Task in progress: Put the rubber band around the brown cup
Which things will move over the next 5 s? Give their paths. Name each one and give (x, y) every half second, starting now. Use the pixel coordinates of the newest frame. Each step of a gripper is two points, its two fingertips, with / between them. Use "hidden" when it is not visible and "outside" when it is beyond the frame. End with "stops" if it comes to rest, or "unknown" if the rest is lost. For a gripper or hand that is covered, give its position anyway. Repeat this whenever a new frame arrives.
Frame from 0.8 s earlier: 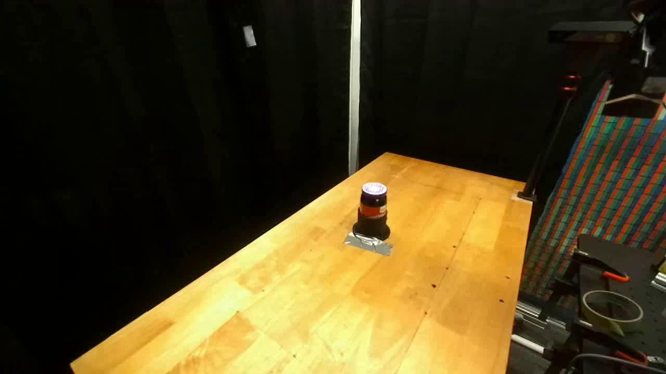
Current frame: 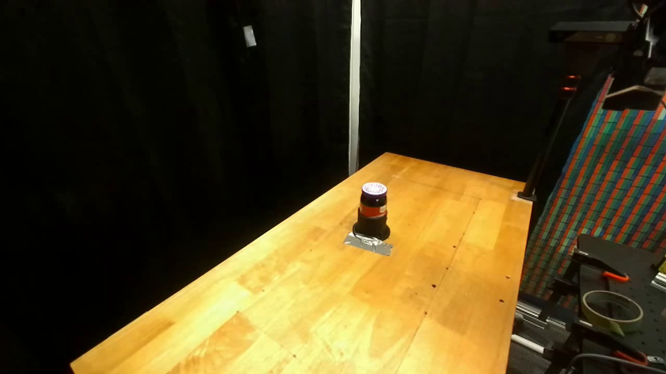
rubber band: (634, 91) (545, 110) (469, 130) (413, 151) (371, 168) (368, 175) (369, 184) (370, 189) (370, 188) (370, 189) (374, 193)
gripper: (609, 108)/(633, 108) (567, 104)/(576, 118) (446, 125)/(435, 145) (390, 152)/(373, 169) (379, 161)/(360, 177) (375, 167)/(355, 181) (380, 181)/(358, 194) (381, 190)/(359, 202) (380, 187)/(357, 197) (381, 188)/(358, 198) (385, 194)/(361, 203)

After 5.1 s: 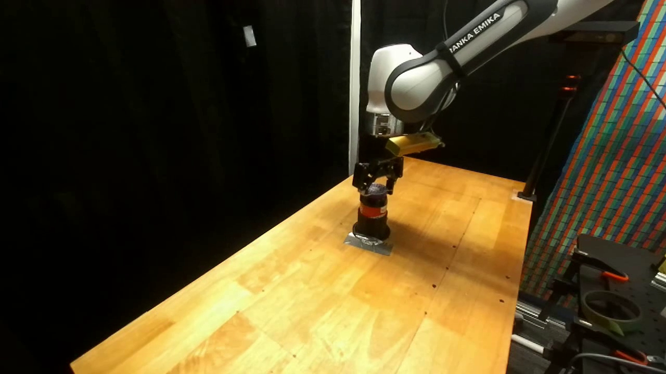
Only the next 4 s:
rubber band: (376, 193) (382, 202) (382, 207) (376, 206) stops
gripper: (388, 194)/(364, 202) (402, 203)/(379, 212) (408, 207)/(389, 219) (393, 210)/(386, 215) (386, 198)/(385, 198) (386, 200)/(385, 200) (387, 199)/(387, 199) (390, 204)/(389, 204) (391, 195)/(390, 196)

